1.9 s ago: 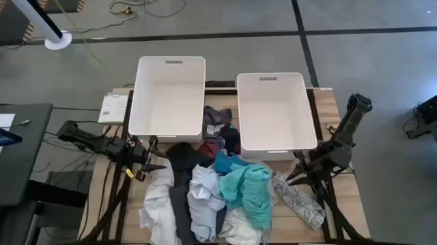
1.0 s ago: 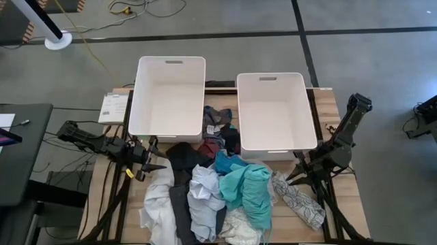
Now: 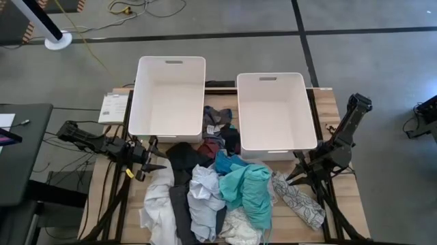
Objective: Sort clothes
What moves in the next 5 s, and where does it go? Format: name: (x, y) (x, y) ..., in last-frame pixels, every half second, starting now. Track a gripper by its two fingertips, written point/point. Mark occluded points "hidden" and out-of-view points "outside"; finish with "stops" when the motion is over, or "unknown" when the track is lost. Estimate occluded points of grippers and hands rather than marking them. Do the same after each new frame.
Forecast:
robot's left gripper: (170, 159)/(167, 167) (170, 159)/(167, 167) (170, 159)/(167, 167) (170, 159)/(167, 167) (170, 159)/(167, 167) (170, 159)/(167, 167) (169, 157)/(166, 165) (166, 151)/(162, 163) (184, 175)/(176, 189) (204, 192)/(194, 203) (207, 201)/(195, 208)

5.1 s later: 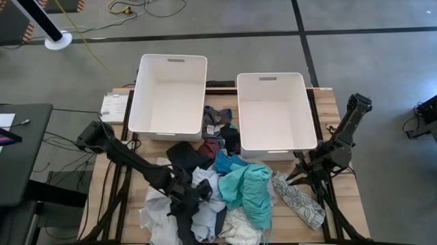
light blue shirt: (206, 203) (207, 202) (207, 198) (212, 182) (225, 150) (241, 127) (255, 110) (256, 120) (251, 121) stops
robot's left gripper: (207, 201)/(195, 209) (202, 203)/(201, 204) (204, 199)/(203, 200) (204, 181)/(203, 183) (212, 142)/(213, 144) (218, 110)/(219, 113) (253, 99)/(254, 101) (250, 115)/(250, 116) (247, 120)/(247, 123) (245, 119)/(244, 126) (253, 115)/(250, 125)

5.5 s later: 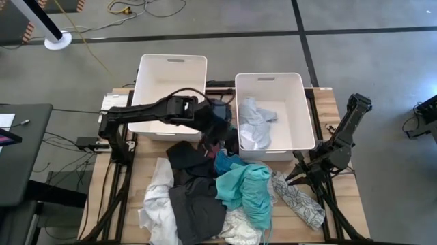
white shirt: (159, 205) (159, 205) (159, 205) (159, 205) (159, 206) (160, 207) (159, 207) (163, 192) (170, 176) (175, 162) (192, 156)
robot's left gripper: (229, 129)/(224, 138) (199, 142)/(195, 152) (178, 160)/(175, 169) (166, 173)/(164, 185) (158, 186)/(158, 199) (166, 192)/(165, 205) (164, 196)/(164, 198) (166, 176)/(165, 178) (167, 161)/(167, 163) (171, 153)/(171, 156) (187, 151)/(187, 153)
robot's right gripper: (289, 186)/(286, 181) (289, 186)/(287, 181) (292, 184)/(290, 179) (281, 168)/(280, 160) (273, 168)/(271, 151) (272, 171)/(270, 155) (271, 172)/(269, 155) (271, 172)/(268, 155) (253, 172)/(250, 155) (224, 170)/(223, 153) (204, 165)/(204, 147)

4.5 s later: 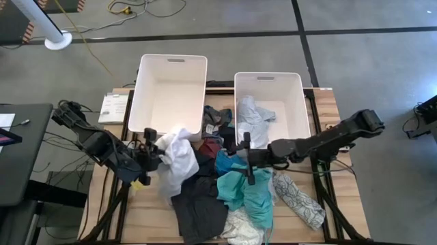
white shirt: (175, 162) (192, 156) (194, 157) (195, 153) (202, 130) (198, 110) (187, 92) (177, 73) (168, 87) (173, 100) (180, 105)
robot's left gripper: (171, 153)/(171, 156) (187, 151)/(187, 153) (202, 157)/(201, 159) (204, 143)/(204, 150) (186, 119)/(189, 135) (178, 101)/(184, 116) (175, 82)/(181, 93) (162, 71)/(162, 71) (153, 76)/(153, 76) (159, 85)/(159, 85) (166, 90)/(166, 90)
robot's right gripper: (224, 170)/(223, 153) (204, 165)/(204, 147) (195, 159)/(196, 141) (197, 148)/(197, 147) (206, 132)/(206, 131) (203, 106)/(203, 106) (191, 86)/(191, 86) (179, 73)/(179, 73) (177, 85)/(177, 84) (186, 98)/(186, 98) (198, 108)/(198, 104)

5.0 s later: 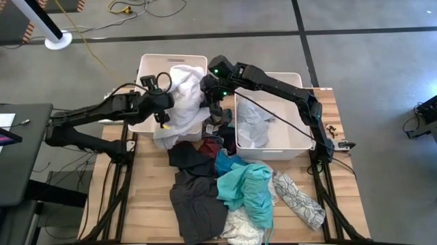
robot's left gripper: (166, 90)/(166, 91) (163, 90)/(163, 91) (170, 98)/(170, 99) (172, 101)/(172, 103) (172, 101)/(173, 103) (170, 86)/(173, 96) (176, 104)/(176, 113) (189, 129)/(185, 140) (195, 152)/(190, 162) (203, 162)/(197, 171) (201, 165)/(196, 174)
robot's right gripper: (198, 108)/(198, 104) (205, 116)/(204, 106) (207, 122)/(206, 111) (212, 125)/(209, 112) (218, 131)/(214, 119) (220, 133)/(216, 120) (226, 140)/(221, 128) (237, 169)/(229, 156) (251, 202)/(240, 189) (259, 206)/(252, 192) (260, 200)/(253, 187)

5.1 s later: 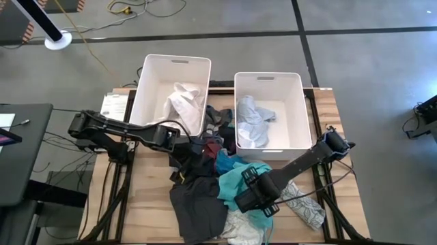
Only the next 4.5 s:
dark gray garment: (198, 206) (198, 206) (198, 206) (199, 208) (200, 208) (199, 195) (202, 181) (204, 175) (205, 172) (205, 170)
maroon garment: (210, 149) (210, 149) (210, 149) (210, 149) (210, 149) (209, 152) (208, 147) (205, 143) (203, 141) (202, 140)
robot's left gripper: (201, 166)/(195, 175) (196, 187)/(188, 195) (203, 179)/(196, 191) (206, 189)/(197, 201) (203, 194)/(202, 195) (201, 179)/(200, 179) (197, 164)/(197, 165) (200, 161)/(200, 162) (198, 164)/(198, 165) (197, 164)/(197, 165)
robot's right gripper: (261, 199)/(253, 186) (258, 197)/(251, 184) (254, 199)/(248, 185) (253, 199)/(248, 185) (252, 198)/(247, 184) (243, 197)/(239, 182) (216, 185)/(215, 168) (203, 167)/(205, 151) (198, 167)/(199, 151) (199, 161)/(198, 159)

